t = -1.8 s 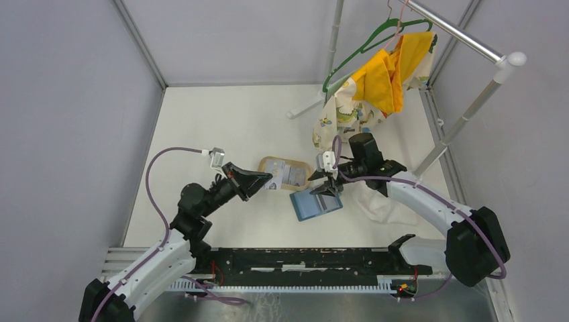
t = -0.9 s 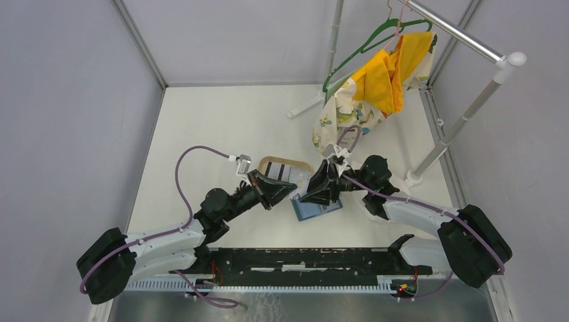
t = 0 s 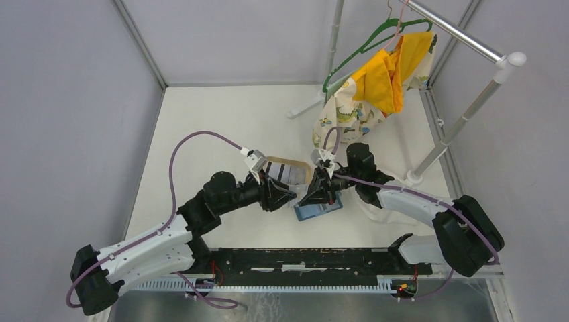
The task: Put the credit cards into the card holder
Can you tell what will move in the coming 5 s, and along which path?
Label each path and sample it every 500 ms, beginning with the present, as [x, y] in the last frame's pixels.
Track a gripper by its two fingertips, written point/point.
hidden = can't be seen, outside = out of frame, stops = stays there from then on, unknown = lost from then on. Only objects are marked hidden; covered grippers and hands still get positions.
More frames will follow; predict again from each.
silver credit card: [298, 195] [298, 196] [287, 203] [277, 205] [274, 201] [291, 200] [305, 202] [309, 201] stops
tan oval tray: [285, 173] [285, 173] [285, 173] [281, 171] [275, 168] stops
robot's left gripper: [291, 188]/[296, 194] [296, 195]/[296, 195] [286, 199]/[286, 199] [275, 203]/[275, 203] [271, 203]/[271, 203] [287, 195]/[287, 195] [311, 202]/[311, 202] stops
robot's right gripper: [299, 203]/[299, 203] [299, 205]/[299, 203] [314, 176]/[314, 175] [312, 187]/[312, 187] [284, 153]/[284, 153] [317, 172]/[318, 166] [335, 187]/[340, 175] [336, 193]/[341, 181] stops

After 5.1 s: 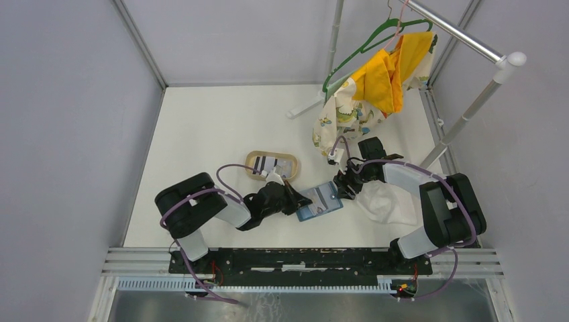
silver credit card: [313, 201] [314, 200] [315, 200] [316, 200] [317, 200] [320, 201] [323, 201] [325, 202] [326, 202] [326, 201] hidden
robot's left gripper: [311, 201]/[311, 201] [309, 199]/[309, 199] [312, 199]/[312, 199] [313, 201]/[313, 201] [313, 201]/[313, 201] [315, 201]/[315, 201] [320, 201]/[320, 201] stops
robot's right gripper: [337, 196]/[341, 184] [337, 196]/[341, 185] [337, 196]/[341, 185] [337, 196]/[341, 185] [337, 197]/[341, 185] [337, 197]/[341, 186] [337, 197]/[341, 186] [336, 197]/[340, 186] [336, 188]/[339, 175] [319, 213]/[319, 213] [313, 212]/[313, 212]

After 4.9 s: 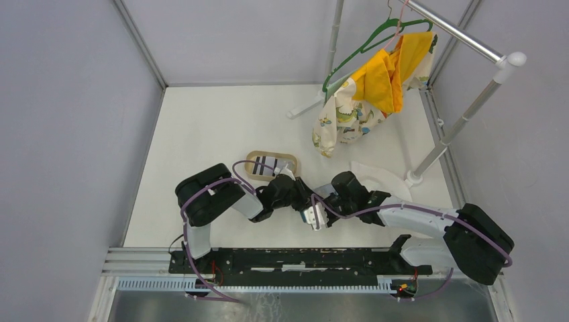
robot's left gripper: [322, 201]/[323, 200] [321, 201]/[323, 200] [321, 201]/[323, 200] [321, 201]/[323, 199] [320, 200]/[323, 198] [315, 201]/[318, 199] [293, 183]/[297, 182] [260, 169]/[276, 170] [270, 167]/[285, 168] [275, 165]/[287, 165] [285, 167]/[291, 167]
robot's right gripper: [313, 211]/[313, 211] [315, 210]/[315, 210] [315, 206]/[315, 206] [318, 205]/[318, 205] [323, 200]/[323, 200] [325, 194]/[325, 194] stops

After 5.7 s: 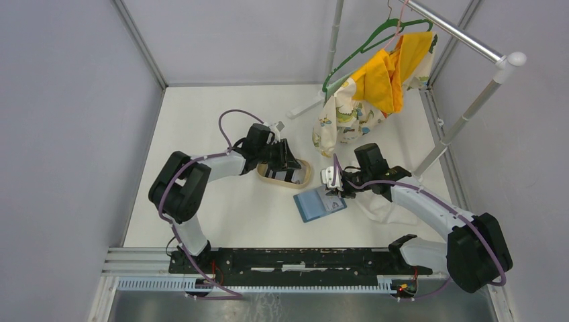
black credit card: [290, 171] [290, 171] [290, 171] [290, 171] [289, 171] [289, 171] [288, 170] [283, 169] [277, 167] [290, 183] [302, 198]
robot's left gripper: [296, 168]/[300, 167] [297, 170]/[301, 168] [297, 173]/[302, 171] [299, 173]/[304, 172] [299, 173]/[303, 172] [297, 169]/[301, 168] [293, 168]/[294, 168] [285, 167]/[285, 167] [274, 164]/[274, 164] [295, 189]/[295, 189] [302, 198]/[302, 198]
robot's right gripper: [326, 193]/[326, 190] [326, 193]/[326, 190] [326, 193]/[326, 189] [326, 193]/[326, 189] [326, 193]/[326, 189] [326, 193]/[326, 189] [327, 192]/[326, 189] [327, 192]/[326, 189] [326, 195]/[325, 189] [326, 205]/[323, 193] [329, 214]/[323, 199]

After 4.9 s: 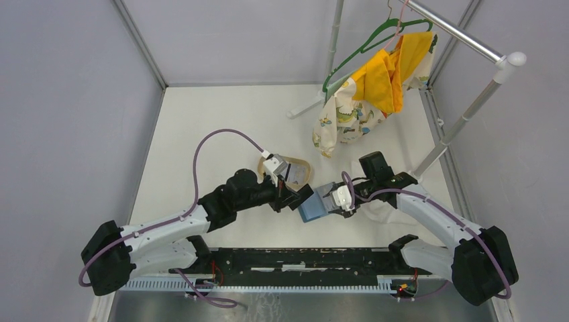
black credit card: [301, 197] [305, 206] [312, 212] [317, 213] [318, 211] [316, 199] [313, 188] [311, 185] [311, 184] [314, 188] [312, 204]
robot's left gripper: [300, 195]/[300, 195] [305, 206]/[305, 206] [309, 213]/[309, 213] [314, 215]/[314, 215] [312, 208]/[315, 214] [287, 191]/[303, 212] [288, 187]/[300, 200] [297, 183]/[306, 192] [304, 182]/[304, 183] [306, 186]/[306, 186] [307, 201]/[307, 201]
robot's right gripper: [328, 211]/[323, 197] [331, 221]/[323, 204] [325, 220]/[319, 204] [316, 217]/[316, 216] [315, 216]/[315, 216] [319, 203]/[319, 203] [318, 189]/[318, 189] [317, 186]/[317, 186] [316, 188]/[316, 188] [320, 192]/[319, 167] [324, 213]/[319, 195]

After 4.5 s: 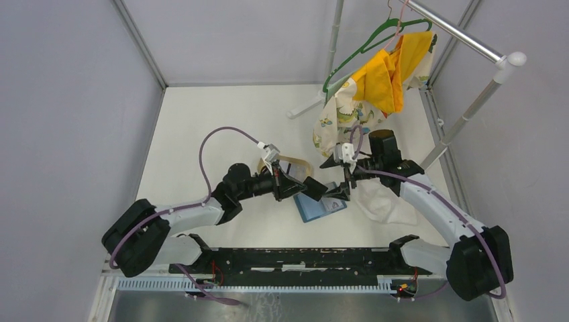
black credit card: [314, 189] [312, 205] [316, 212] [321, 203] [326, 195] [328, 194] [327, 196] stops
robot's left gripper: [306, 186]/[306, 186] [308, 201]/[308, 201] [313, 205]/[313, 205] [297, 194]/[302, 199] [293, 198]/[293, 198] [296, 205]/[296, 205] [306, 210]/[306, 210] [302, 208]/[302, 208] stops
robot's right gripper: [322, 194]/[319, 168] [324, 213]/[319, 196] [316, 205]/[316, 202] [320, 199]/[320, 199] [330, 184]/[330, 184] [329, 187]/[329, 187] [330, 187]/[330, 187] [330, 188]/[330, 188] stops

